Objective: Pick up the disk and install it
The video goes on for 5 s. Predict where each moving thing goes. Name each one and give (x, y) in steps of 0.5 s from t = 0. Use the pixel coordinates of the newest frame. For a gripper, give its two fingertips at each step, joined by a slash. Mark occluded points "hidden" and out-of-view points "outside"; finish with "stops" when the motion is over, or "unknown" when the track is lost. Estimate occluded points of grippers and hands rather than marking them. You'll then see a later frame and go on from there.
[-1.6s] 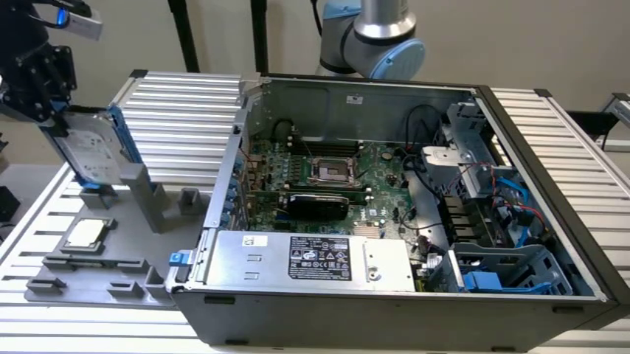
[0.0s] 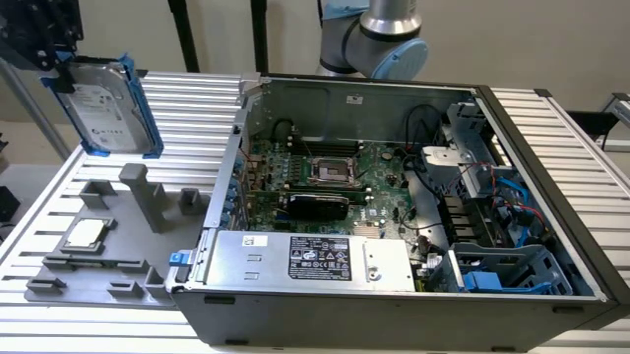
hard disk in blue caddy: (107, 107) (119, 96) (131, 84) (143, 73) (155, 62) (170, 59) (187, 62) (204, 64) (220, 69) (236, 74) (252, 81)
gripper: (78, 83)/(69, 93) (89, 67)/(79, 77) (99, 51)/(90, 61) (110, 35)/(100, 44) (124, 27)/(116, 37) (142, 28)/(134, 38) (160, 31)/(153, 41) (179, 35)/(172, 45) (195, 40)/(189, 51) (208, 46)/(202, 58) (223, 53)/(219, 65)

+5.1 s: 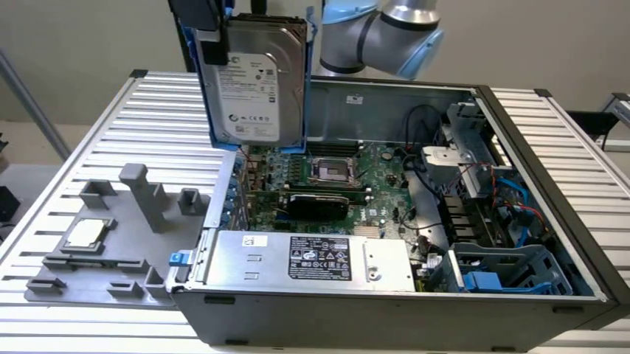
hard disk in blue caddy: (255, 83) (276, 90) (297, 96) (321, 102) (347, 110) (373, 117) (400, 125) (426, 132) (452, 140) (479, 150) (503, 163)
gripper: (227, 54)/(222, 66) (247, 60)/(244, 72) (269, 66)/(266, 79) (293, 72)/(291, 85) (317, 78)/(317, 92) (342, 84)/(343, 99) (368, 90)/(371, 106) (395, 97)/(399, 114) (422, 106)/(428, 123) (449, 116)/(456, 134) (473, 128)/(483, 147)

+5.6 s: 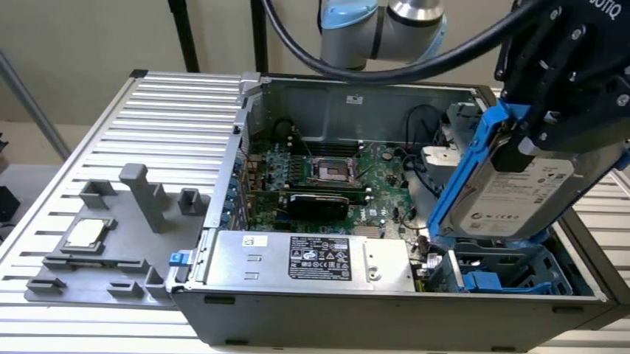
hard disk in blue caddy: (525, 183) (540, 198) (551, 208) (559, 216) (556, 219) (553, 222) (550, 221) (546, 219) (544, 221) (541, 223) (538, 225)
gripper: (500, 147)/(511, 168) (520, 162)/(532, 184) (535, 171)/(549, 193) (542, 179)/(556, 201) (538, 185)/(551, 206) (535, 187)/(547, 208) (532, 186)/(544, 207) (530, 185)/(541, 205) (528, 187)/(539, 207) (525, 189)/(536, 209) (522, 190)/(533, 211)

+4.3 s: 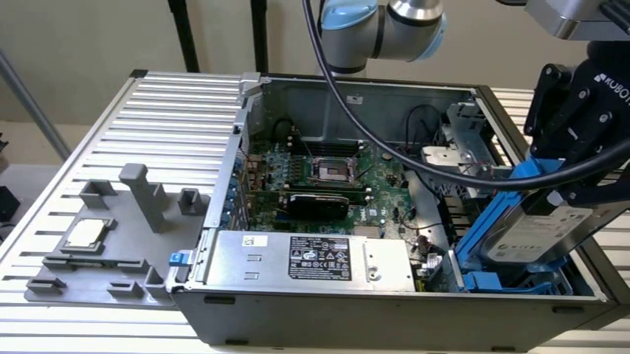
hard disk in blue caddy: (542, 222) (539, 224) (536, 226) (534, 228) (534, 228) (534, 229) (526, 238) (514, 252) (502, 267) (495, 275) (495, 275)
gripper: (526, 188)/(537, 209) (523, 190)/(534, 210) (520, 192)/(532, 212) (519, 194)/(530, 214) (519, 194)/(530, 214) (518, 194)/(530, 215) (518, 195)/(529, 215) (516, 192)/(531, 219) (520, 192)/(536, 220) (542, 194)/(559, 221) (558, 200)/(576, 227)

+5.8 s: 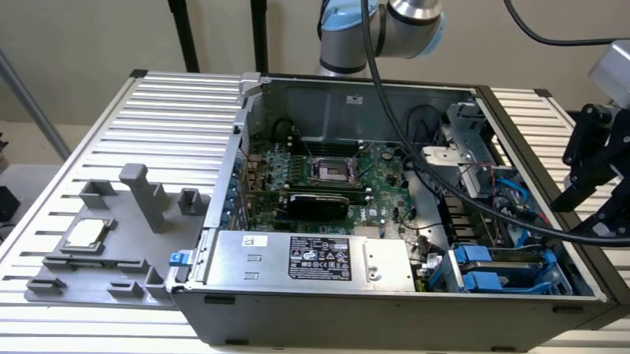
gripper: (565, 209)/(583, 236) (560, 214)/(577, 241) (553, 217)/(570, 244) (546, 218)/(562, 243) (542, 220)/(558, 245) (532, 222)/(548, 246) (523, 215)/(541, 245) (518, 214)/(540, 249) (527, 230)/(550, 268) (533, 236)/(557, 276) (538, 239)/(556, 272)

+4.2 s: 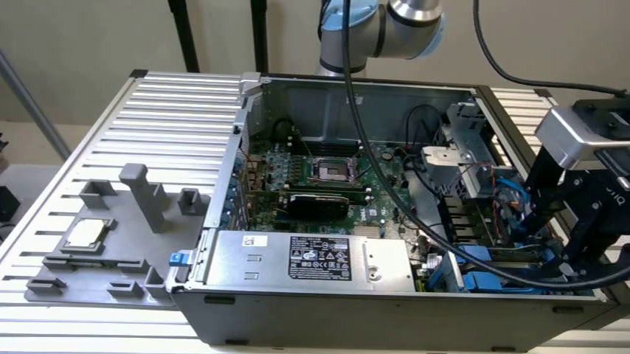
gripper: (530, 234)/(553, 273) (535, 237)/(558, 275) (538, 239)/(557, 271) (540, 238)/(559, 270) (541, 238)/(561, 269) (542, 235)/(563, 267) (541, 235)/(561, 265) (543, 238)/(557, 259) (544, 240)/(555, 255) (547, 243)/(552, 250) (547, 243)/(552, 249)

